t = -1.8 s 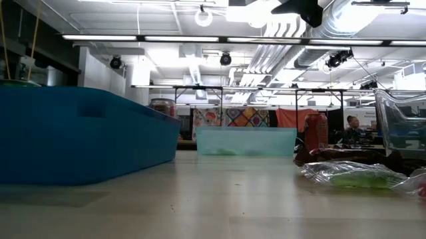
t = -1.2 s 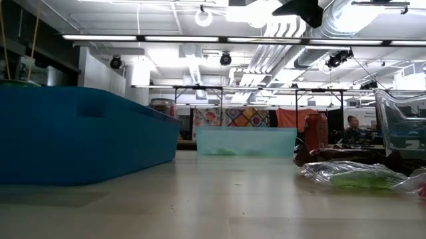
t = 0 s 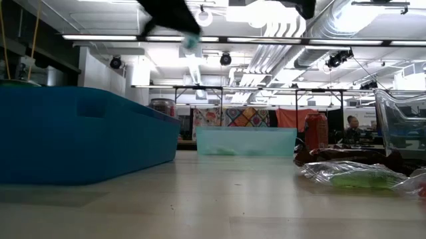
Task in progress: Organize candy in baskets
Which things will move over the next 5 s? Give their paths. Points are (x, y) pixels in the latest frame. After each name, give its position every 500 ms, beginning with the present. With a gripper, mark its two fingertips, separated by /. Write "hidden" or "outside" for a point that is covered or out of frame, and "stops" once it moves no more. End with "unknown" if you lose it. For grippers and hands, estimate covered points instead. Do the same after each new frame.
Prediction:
teal wrapped candy: (190, 42) (224, 104) (226, 121) (228, 138) (230, 152) stops
green wrapped candy: (354, 176) (354, 176) (354, 176) (354, 176) (354, 176) (354, 176) (354, 172) (326, 125) (267, 74) (258, 95) (257, 132)
robot's left gripper: (202, 36)/(202, 36) (230, 95)/(231, 94) (210, 81)/(219, 69) outside (138, 9)/outside (154, 11)/outside (157, 14)/(166, 3) outside outside outside (169, 1)/outside
robot's right gripper: outside outside outside outside outside (374, 102)/(333, 115) (363, 182)/(328, 174) (292, 114)/(292, 115) (262, 77)/(262, 77) (249, 92)/(249, 92) (241, 87)/(250, 92)

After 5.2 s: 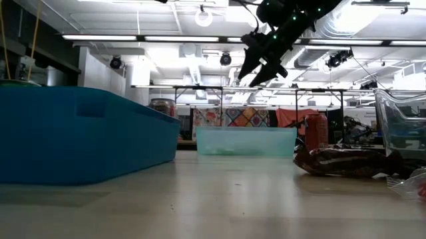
robot's left gripper: (167, 0)/outside (141, 17)/outside outside outside outside outside outside outside outside outside outside
robot's right gripper: (239, 79)/(250, 86) (234, 49)/(245, 65) (256, 44)/(266, 59) (265, 51)/(273, 64) stops

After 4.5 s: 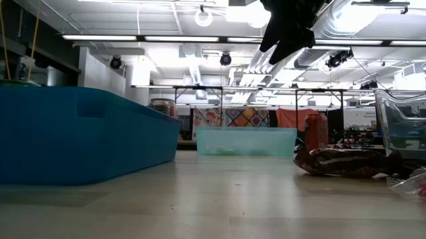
teal wrapped candy: hidden hidden hidden hidden hidden (116, 27) (217, 93) (229, 126) (216, 146) (213, 150) (213, 150)
robot's left gripper: outside outside outside outside outside (144, 9)/(144, 9) (212, 88)/(212, 88) (229, 93)/(233, 92) (219, 75)/(228, 65) (201, 13)/outside (186, 2)/outside
robot's right gripper: (263, 52)/(272, 64) (263, 52)/(272, 64) (265, 53)/(273, 64) (265, 55)/(273, 65) (266, 56)/(274, 65) (261, 19)/(270, 36) (267, 1)/(278, 17) (267, 2)/(278, 18) (271, 8)/(282, 23) (274, 11)/(285, 26) outside/(292, 26)

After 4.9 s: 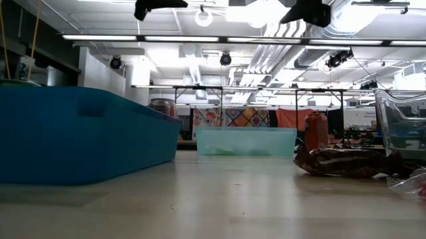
red wrapped candy: (418, 187) (418, 187) (418, 187) (418, 187) (421, 187) (377, 132) (258, 68) (256, 84) hidden hidden hidden
robot's left gripper: (187, 3)/outside outside outside (183, 5)/outside (183, 6)/outside (183, 9)/outside (185, 3)/outside outside outside outside outside
robot's right gripper: outside/(283, 22) (343, 90)/(325, 108) outside/(395, 85) outside/(411, 144) outside (363, 120)/(358, 120) (252, 64)/(252, 64) (250, 85)/(254, 87) (240, 69)/(251, 79) (310, 55)/(307, 81) (337, 140)/(320, 144)

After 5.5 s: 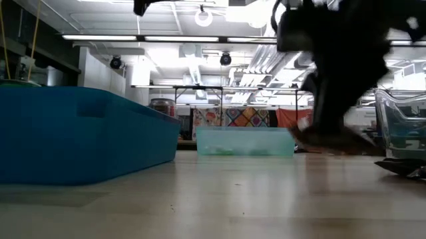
brown wrapped candy bar: (334, 140) (191, 48) (116, 79) hidden hidden hidden hidden hidden hidden hidden hidden
robot's left gripper: outside outside outside outside outside outside outside outside outside outside (100, 10)/(100, 9)
robot's right gripper: (316, 133)/(314, 134) (186, 42)/(187, 43) (114, 71)/(121, 78) (147, 54)/(159, 71) (269, 45)/(274, 62) (289, 53)/(295, 69) (283, 59)/(291, 73) stops

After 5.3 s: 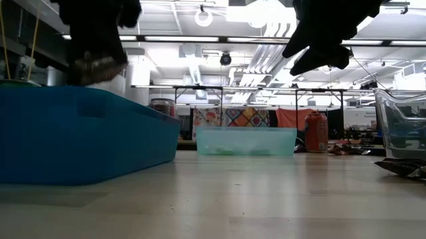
robot's left gripper: (120, 67)/(121, 63) (119, 74)/(124, 56) outside outside outside outside outside outside outside outside (184, 2)/outside
robot's right gripper: (285, 58)/(292, 74) (282, 50)/(288, 67) (267, 4)/(271, 27) (268, 2)/(271, 26) outside/(269, 19) outside/(265, 15) outside/(266, 24) (306, 10)/(301, 53) outside outside outside/(423, 119)

